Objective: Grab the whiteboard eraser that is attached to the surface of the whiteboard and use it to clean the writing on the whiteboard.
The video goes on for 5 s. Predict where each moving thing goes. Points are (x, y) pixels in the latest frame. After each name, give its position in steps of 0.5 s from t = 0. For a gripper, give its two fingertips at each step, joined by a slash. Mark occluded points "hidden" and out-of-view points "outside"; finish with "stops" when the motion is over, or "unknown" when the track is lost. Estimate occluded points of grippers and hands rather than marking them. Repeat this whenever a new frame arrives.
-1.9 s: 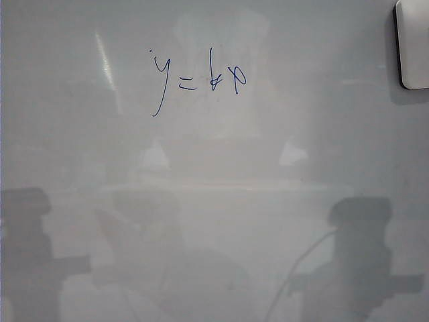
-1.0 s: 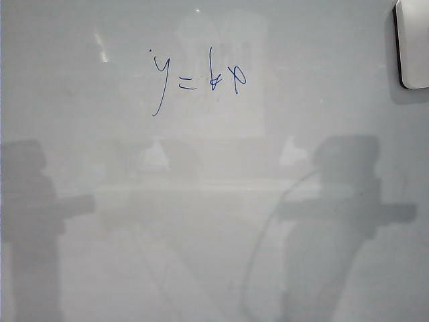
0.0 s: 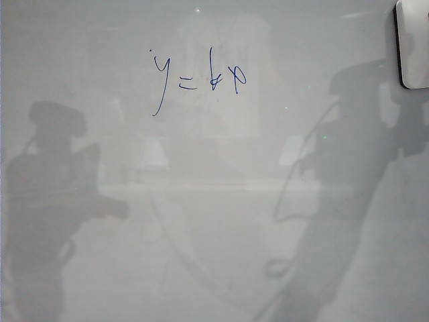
white rectangular whiteboard eraser: (419, 43) (419, 43) (413, 44) (359, 43) (276, 40) (249, 43) (213, 31) (195, 34) (173, 111) (175, 103) (184, 71)
robot's left gripper: (2, 19)/(2, 19) (2, 30)/(2, 30) (2, 30)/(2, 30) outside outside stops
robot's right gripper: outside (407, 32)/outside (397, 41)/outside (344, 47)/(379, 39) (245, 23)/(278, 10) (236, 58)/(266, 41) (192, 40)/(215, 14) (187, 46)/(204, 20) (159, 131)/(172, 102) (192, 83)/(198, 51) (179, 135)/(184, 105)

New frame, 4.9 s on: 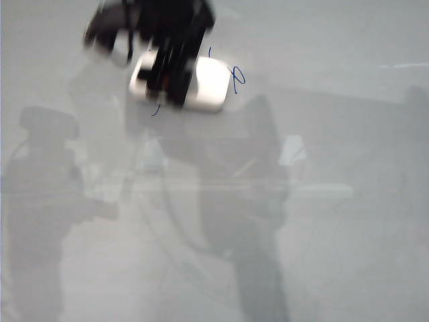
white rectangular whiteboard eraser: (180, 81) (198, 38) (191, 66) (184, 86) (186, 67) (183, 93) (214, 64) (260, 10) (281, 50) (230, 68) (208, 74)
robot's right gripper: (183, 105)/(190, 76) (191, 95)/(195, 64) (201, 65)/(207, 34) (173, 149)/(176, 118) (202, 53)/(206, 21) (181, 142)/(183, 111) (199, 75)/(219, 47) outside (258, 51)/(296, 42) (225, 77)/(261, 70) (154, 80)/(189, 78)

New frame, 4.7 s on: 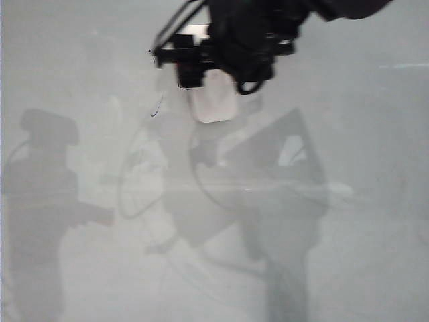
white rectangular whiteboard eraser: (207, 74) (208, 75) (210, 76) (243, 104) (210, 95) (158, 84) (185, 50) (147, 136) (149, 114) (153, 54) hidden
robot's right gripper: (195, 85)/(229, 79) (129, 84)/(165, 82) (201, 91)/(231, 71) (247, 115)/(272, 86) (206, 104)/(232, 79) (161, 109)/(182, 81) (190, 57)/(210, 26) (150, 160)/(166, 129) (151, 136)/(162, 103) (160, 43)/(173, 7) outside

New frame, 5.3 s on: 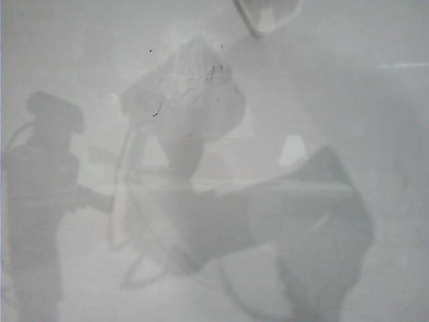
white rectangular whiteboard eraser: hidden (239, 93) (239, 94) (198, 115) (195, 116) (233, 71) (180, 80) (210, 72) (327, 35) (396, 28) (417, 33)
robot's right gripper: outside (225, 96)/(260, 74) (217, 109)/(250, 91) (176, 126)/(208, 109) (172, 140)/(202, 122) (221, 85)/(250, 63) (165, 98)/(195, 80) (165, 101)/(192, 69) (297, 50)/(333, 15) outside (397, 29)/outside

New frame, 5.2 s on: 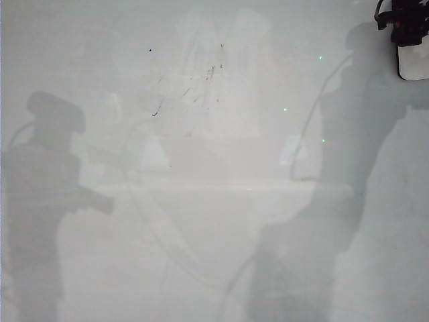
white rectangular whiteboard eraser: (418, 35) (411, 34) stops
robot's right gripper: (398, 28)/outside (390, 28)/(427, 21) (387, 29)/(424, 22) (383, 22)/outside outside outside outside outside outside outside outside

